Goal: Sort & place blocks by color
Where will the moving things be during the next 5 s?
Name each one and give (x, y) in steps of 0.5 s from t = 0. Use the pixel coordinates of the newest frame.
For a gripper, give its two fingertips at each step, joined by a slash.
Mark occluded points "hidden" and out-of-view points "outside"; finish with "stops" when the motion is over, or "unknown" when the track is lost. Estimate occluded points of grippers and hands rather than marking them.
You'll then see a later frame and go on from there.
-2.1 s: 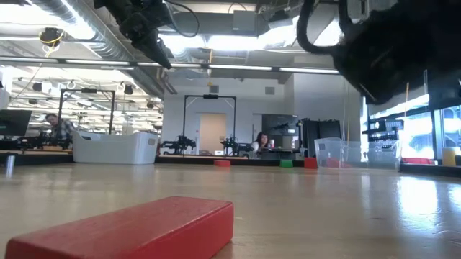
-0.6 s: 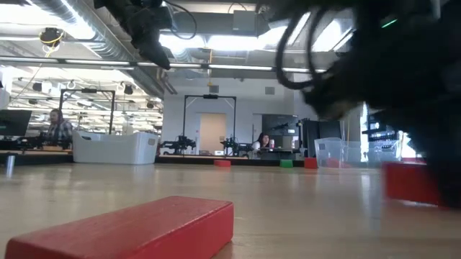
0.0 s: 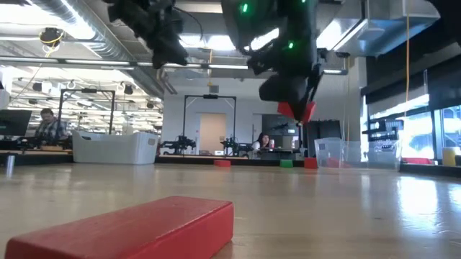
short red block: (296, 111) (292, 110) (265, 84) (253, 61) (254, 62) (255, 62) (259, 63) (274, 77) (308, 102) (339, 124) (349, 141)
robot's left gripper: (187, 63)/(188, 57) (217, 80)/(217, 75) (215, 85)/(213, 83) (216, 69)/(212, 66) (216, 83)/(216, 82) (222, 88)/(222, 88) (218, 90)/(218, 91) (204, 76)/(204, 76) (197, 66)/(197, 66) stops
robot's right gripper: (300, 119)/(305, 112) (298, 115)/(299, 108) (273, 101)/(277, 101) (255, 66)/(258, 69) (256, 69)/(259, 71) (256, 69)/(259, 71) (259, 70)/(263, 72) (273, 80)/(277, 82) (304, 109)/(309, 109) (349, 128)/(354, 126) (357, 144)/(363, 141)

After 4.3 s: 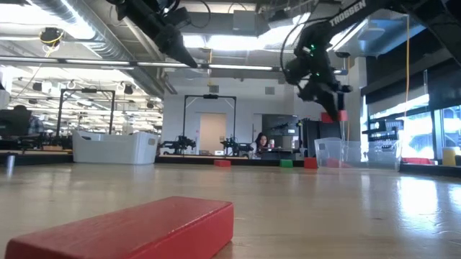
short red block: (334, 117) (345, 134) (356, 152) (362, 163) stops
robot's left gripper: (197, 66)/(197, 66) (197, 66)/(197, 66) (197, 67)/(197, 66) (195, 68)/(196, 68) (193, 71)/(193, 70) (187, 76)/(186, 75) stops
robot's right gripper: (335, 120)/(340, 120) (357, 139)/(363, 137) (358, 147)/(364, 144) (326, 127)/(333, 127) (269, 107)/(275, 110) (265, 108)/(269, 111) (267, 125)/(276, 127) (274, 144)/(284, 144) (279, 157)/(290, 156) (282, 162)/(293, 161) (284, 162)/(294, 161)

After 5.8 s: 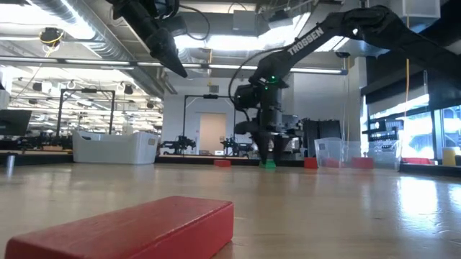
green block: (267, 164) (262, 164) (261, 164) (261, 164) (287, 157) (305, 146) (306, 107) (363, 57) (440, 28) hidden hidden
robot's left gripper: (187, 76)/(186, 75) (187, 76)/(186, 75) (186, 76)/(186, 75) (186, 77)/(185, 76) (186, 77)/(185, 76) (186, 77)/(185, 76) (187, 76)/(186, 75) (188, 74)/(186, 73) (191, 67)/(189, 66) stops
robot's right gripper: (265, 164)/(275, 164) (260, 167)/(270, 167) (259, 169)/(268, 169) (262, 168)/(270, 168) (290, 160)/(295, 160) (313, 140)/(316, 144) (317, 103)/(319, 111) (350, 49)/(356, 58) outside outside outside

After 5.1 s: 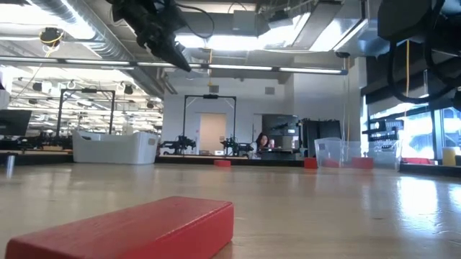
robot's left gripper: (190, 70)/(188, 69) (190, 71)/(188, 70) (188, 72)/(186, 71) (187, 73)/(186, 71) (186, 77)/(187, 76) (203, 83)/(206, 80) (209, 117)/(214, 114) (209, 118)/(214, 116) (208, 119)/(213, 117) (211, 126)/(221, 120) (212, 145)/(224, 139)
robot's right gripper: outside outside (373, 29)/(386, 43) (329, 63)/(340, 65) (302, 92)/(311, 93) (290, 91)/(297, 94) stops

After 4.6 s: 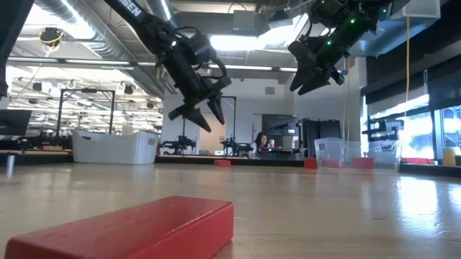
robot's left gripper: (211, 130)/(223, 124) (211, 146)/(224, 141) (207, 149)/(218, 146) (224, 136)/(229, 122) (185, 130)/(194, 122) (161, 113)/(173, 106) (153, 99)/(171, 87) (188, 30)/outside (224, 66)/outside (116, 116)/(178, 82) (124, 134)/(214, 80)
robot's right gripper: (290, 91)/(298, 95) (290, 91)/(298, 95) (290, 91)/(298, 95) (290, 91)/(298, 95) (290, 91)/(298, 94) (290, 91)/(297, 94) (285, 77)/(285, 84) (290, 60)/(284, 69) stops

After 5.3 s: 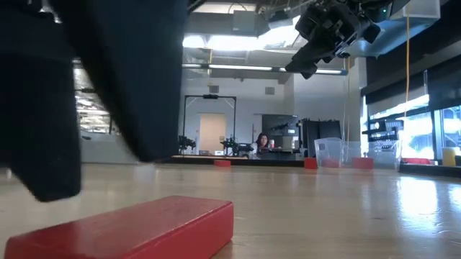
long red block: (131, 234) (132, 234) (163, 236) (217, 237) (263, 238) (264, 239) (265, 239) (273, 240) (267, 234) (242, 204) (218, 108)
robot's left gripper: (78, 191)/(164, 155) (113, 223)/(210, 195) (142, 258)/(237, 246) (219, 251)/(331, 220) (255, 232)/(362, 191) (252, 242)/(370, 228) (221, 257)/outside outside outside (211, 226)/(231, 233) (205, 117)/(217, 115)

